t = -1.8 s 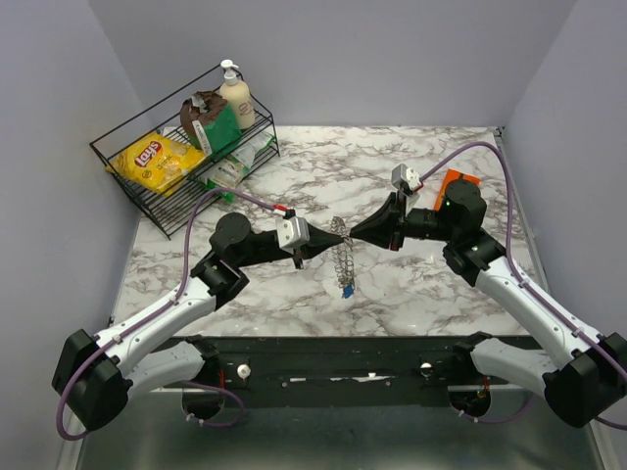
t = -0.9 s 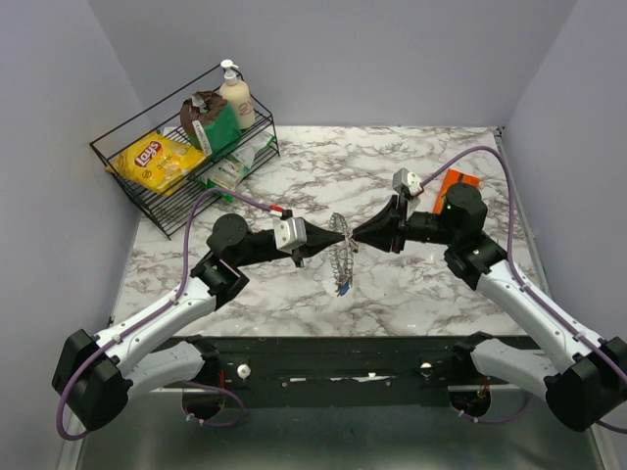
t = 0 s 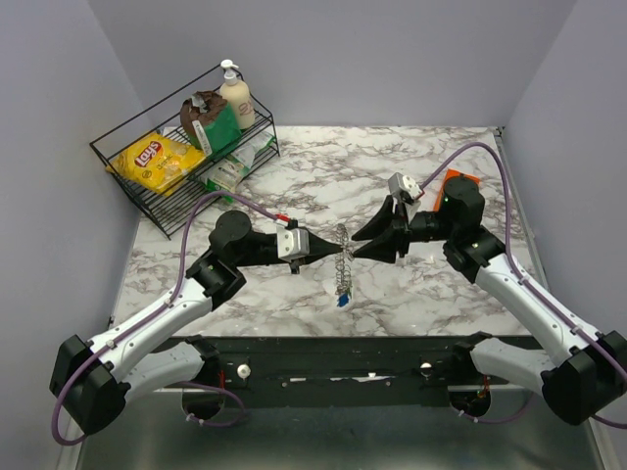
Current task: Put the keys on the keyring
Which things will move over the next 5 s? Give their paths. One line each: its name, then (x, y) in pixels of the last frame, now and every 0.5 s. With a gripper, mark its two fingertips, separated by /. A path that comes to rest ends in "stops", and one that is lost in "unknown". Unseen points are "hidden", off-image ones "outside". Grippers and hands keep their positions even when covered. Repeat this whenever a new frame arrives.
robot's left gripper: (344, 249)/(344, 249) (344, 250)/(344, 250) (345, 250)/(345, 250) (346, 249)/(346, 249) (349, 247)/(349, 247) (351, 243)/(351, 243) (352, 244)/(352, 244) (354, 246)/(354, 246) (354, 240)/(354, 246) (350, 208)/(352, 231) (347, 225)/(348, 243)

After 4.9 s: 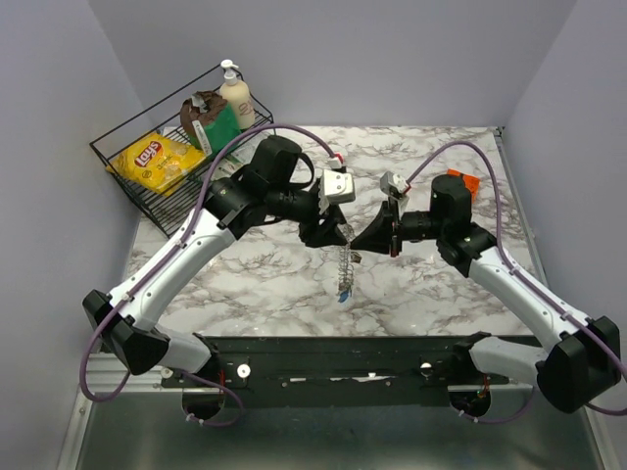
large metal keyring with tagged keys: (346, 258) (344, 259) (343, 258) (343, 256) (344, 256) (342, 256) (340, 253) (340, 245) stops
small dark-headed key: (355, 257) (351, 257) (352, 258) (352, 258) (351, 256) (350, 252) (350, 246) (351, 240) stops
robot's left gripper: (347, 224)/(348, 242) (346, 232)/(348, 245) (345, 237)/(347, 245) (347, 243)/(347, 244) (348, 244)/(348, 244) (346, 244)/(346, 244) (343, 232)/(343, 232) stops
robot's right gripper: (350, 244)/(350, 244) (347, 247)/(347, 247) (348, 246)/(348, 246) (348, 245)/(348, 245) (349, 244)/(349, 242) (352, 243)/(354, 230) (354, 239)/(356, 229) (352, 239)/(354, 232) stops

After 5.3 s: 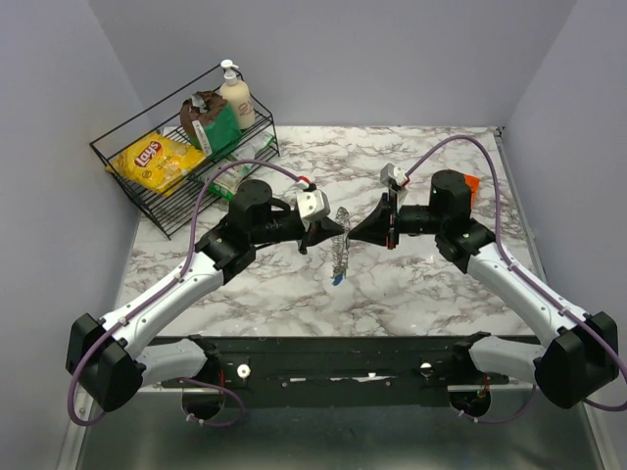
large metal keyring with tagged keys: (340, 242) (336, 247) (343, 244) (342, 243) (341, 242) (340, 242) (340, 240) (341, 241) (338, 240) (338, 234) (346, 226)
small dark-headed key: (349, 236) (347, 238) (349, 236) (349, 235) (350, 234) (350, 231) (348, 231) (351, 222) (346, 232) (348, 228) (355, 217)
robot's left gripper: (345, 230)/(345, 230) (346, 229)/(346, 229) (347, 227)/(347, 227) (345, 226)/(345, 226) (344, 225)/(344, 225) (344, 225)/(344, 225) (345, 225)/(345, 225) (344, 224)/(344, 224) (341, 223)/(341, 223) (338, 224)/(338, 224) (352, 208)/(352, 208)
robot's right gripper: (348, 235)/(348, 235) (347, 237)/(347, 237) (349, 241)/(350, 230) (353, 244)/(354, 225) (354, 233)/(356, 223) (350, 228)/(350, 228) (347, 230)/(347, 230) (346, 233)/(346, 233) (351, 242)/(356, 217) (351, 241)/(359, 211) (352, 242)/(361, 213)

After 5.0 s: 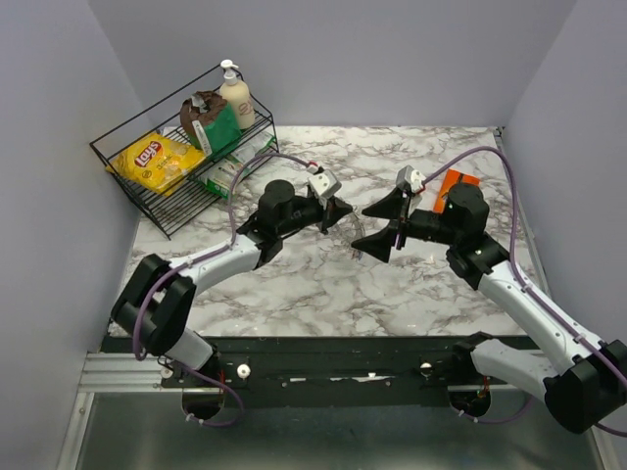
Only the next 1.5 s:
small dark-headed key: (355, 217) (354, 220) (345, 231) (339, 232)
robot's left gripper: (352, 208)/(352, 208) (357, 193)/(357, 193) (338, 228)/(339, 229) (325, 226)/(343, 241)

